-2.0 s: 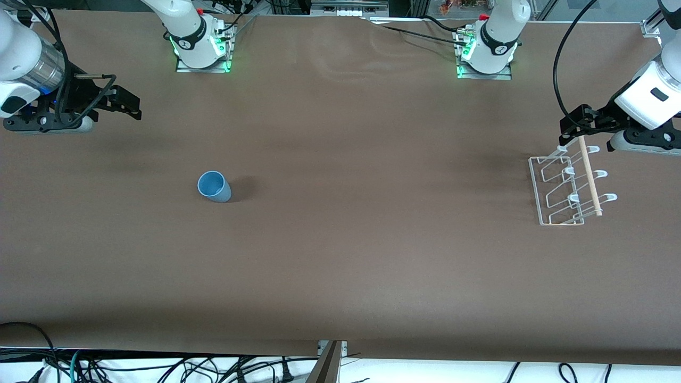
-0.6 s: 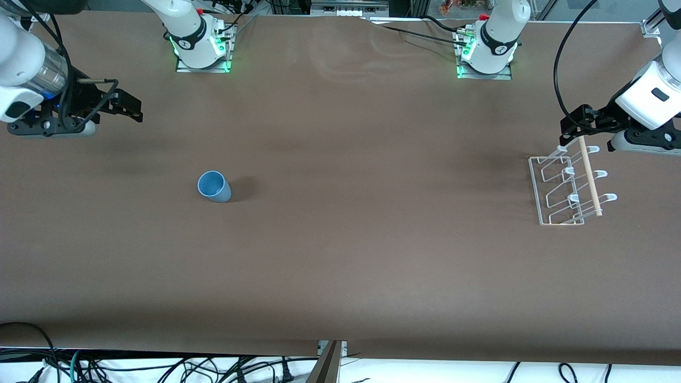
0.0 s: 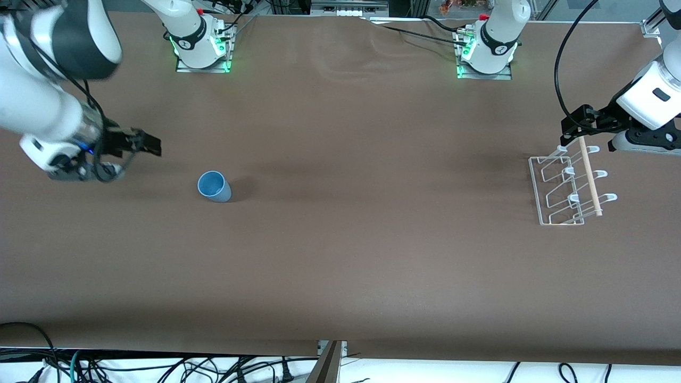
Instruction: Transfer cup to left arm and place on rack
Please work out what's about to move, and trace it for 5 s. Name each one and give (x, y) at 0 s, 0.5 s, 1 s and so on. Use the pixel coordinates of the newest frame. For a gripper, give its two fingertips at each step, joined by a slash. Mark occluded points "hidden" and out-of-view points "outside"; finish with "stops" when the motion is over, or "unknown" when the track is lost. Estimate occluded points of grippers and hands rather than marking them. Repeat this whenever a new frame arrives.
blue cup: (214, 186) (214, 186) (214, 186) (215, 187) (215, 189) (236, 186) (280, 179) (325, 172) (356, 165) (376, 158) (393, 152)
robot's left gripper: (562, 142)/(606, 147) (562, 142)/(606, 147) (562, 142)/(606, 147) (562, 142)/(606, 147) (562, 142)/(606, 147) (559, 143)/(602, 148) (533, 145)/(571, 152) (492, 144)/(514, 168) (458, 149)/(464, 181) (418, 147)/(418, 182) (401, 138)/(397, 173)
robot's right gripper: (123, 154)/(158, 152) (159, 177)/(190, 175) (182, 186)/(211, 183) (186, 192)/(214, 189) (201, 191)/(206, 190) (209, 185)/(211, 185) (263, 174)/(264, 174) (311, 170)/(313, 170) (357, 150)/(358, 151) (376, 145)/(378, 146) (379, 144)/(380, 145)

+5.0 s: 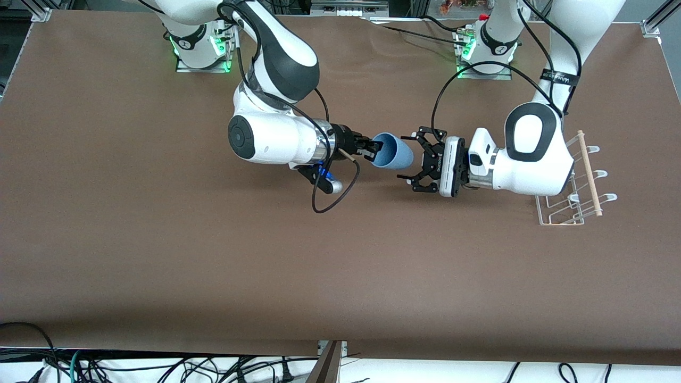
blue cup: (393, 152) (393, 152) (393, 152) (419, 159) (447, 166) (500, 176) (570, 152) (607, 143) (597, 138) (585, 137) (578, 137)
robot's left gripper: (401, 139)/(398, 174) (399, 142)/(395, 169) (400, 142)/(396, 169) (419, 143)/(416, 170) (460, 156)/(459, 182) (516, 164)/(519, 190) (568, 139)/(580, 164) (600, 133)/(616, 157) (584, 128)/(600, 148) (577, 128)/(592, 147) (571, 128)/(586, 146)
robot's right gripper: (379, 144)/(380, 145) (379, 145)/(381, 146) (369, 145)/(381, 152) (304, 151)/(329, 168) (206, 146)/(227, 159) (148, 139)/(179, 147) (143, 155)/(177, 161) (138, 152)/(172, 156) (91, 153)/(127, 155) (96, 153)/(132, 154) (89, 135)/(128, 131)

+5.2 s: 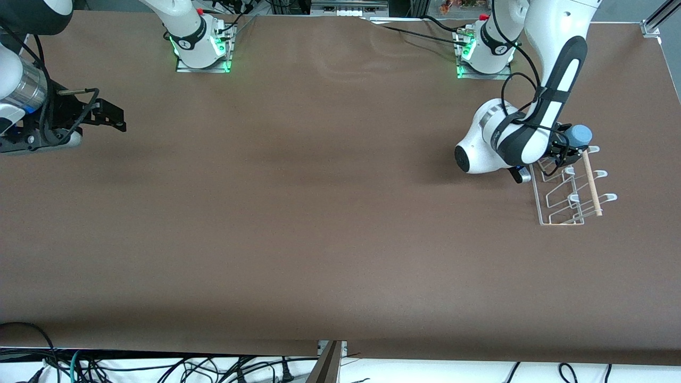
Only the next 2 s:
blue cup: (575, 137) hidden (546, 164) stops
robot's left gripper: (570, 128)/(585, 147) (567, 129)/(592, 151) (562, 137)/(600, 151) (537, 151)/(578, 162) (545, 157)/(587, 166)

